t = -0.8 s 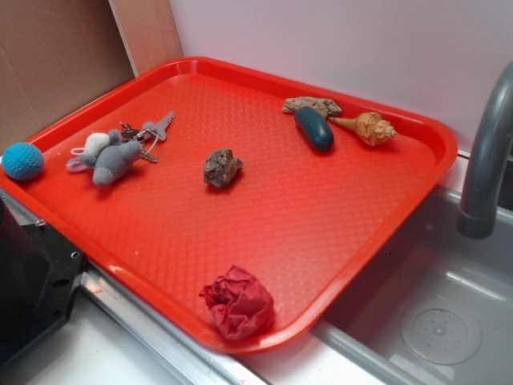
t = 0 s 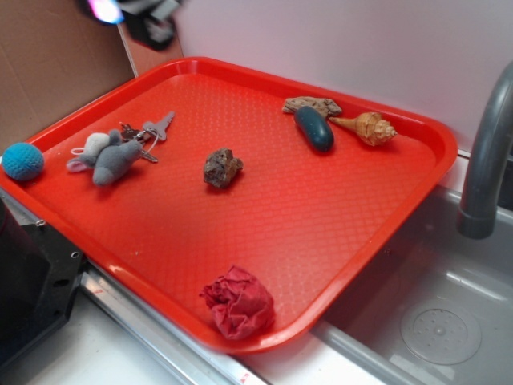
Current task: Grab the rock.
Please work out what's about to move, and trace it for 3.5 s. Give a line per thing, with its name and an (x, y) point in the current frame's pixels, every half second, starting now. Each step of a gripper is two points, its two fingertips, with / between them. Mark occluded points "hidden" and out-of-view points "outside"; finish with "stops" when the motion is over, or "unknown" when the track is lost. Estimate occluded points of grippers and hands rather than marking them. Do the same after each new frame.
rough brown rock: (222, 168) (222, 168) (222, 168) (222, 168) (222, 168) (222, 168) (212, 174) (176, 98)
robot's right gripper: (120, 36)/(159, 56) (245, 85)/(261, 112) (210, 92)/(224, 124) (192, 94)/(206, 130) (199, 118)/(204, 155) (218, 156)/(222, 196) (226, 178)/(228, 215) (184, 119)/(192, 148)

